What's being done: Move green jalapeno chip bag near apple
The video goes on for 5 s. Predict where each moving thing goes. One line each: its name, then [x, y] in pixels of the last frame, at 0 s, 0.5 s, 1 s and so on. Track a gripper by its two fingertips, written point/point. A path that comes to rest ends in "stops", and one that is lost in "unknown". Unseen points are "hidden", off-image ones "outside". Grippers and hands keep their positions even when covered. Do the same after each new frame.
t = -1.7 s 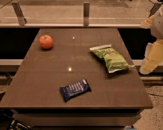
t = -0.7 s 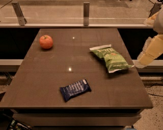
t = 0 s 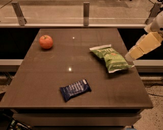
robot gripper: [128, 58]/[145, 29] [119, 55]/[144, 35] [113, 52]/[142, 40] [107, 52]/[139, 44] [103, 54]/[137, 45] [99, 56]/[133, 47] [96, 58]/[128, 49] [96, 58]/[128, 50] [96, 59]/[127, 52] [97, 62]/[124, 55] [101, 62]/[121, 55]

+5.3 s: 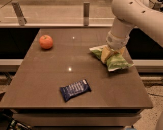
green jalapeno chip bag: [111, 58] [112, 57] [111, 55] [110, 53] [107, 50] [103, 45] [98, 40] [92, 38] [85, 37] [81, 37] [76, 37]
robot gripper: [103, 62]/[120, 56] [106, 60]/[118, 55] [106, 59]/[116, 54] [105, 57]/[115, 52] [102, 53]/[112, 48] [98, 48]/[108, 43] [93, 43]/[103, 39] [87, 40]/[97, 36] [81, 39]/[90, 35] [77, 39]/[86, 35] [73, 39]/[81, 35]

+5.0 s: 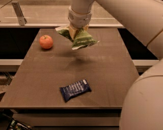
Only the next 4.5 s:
green jalapeno chip bag: [76, 37] [75, 36] [73, 36] [69, 38] [66, 40] [63, 41] [62, 42] [61, 43] [60, 45] [59, 46]
robot gripper: [73, 39]/[81, 35] [72, 38]/[80, 35] [70, 37]/[78, 35] [66, 39]/[74, 37] [62, 41]/[71, 39] [59, 42]/[68, 40] [58, 43]/[66, 41] [56, 44]/[68, 41] [49, 45]/[74, 40] [45, 45]/[78, 40]

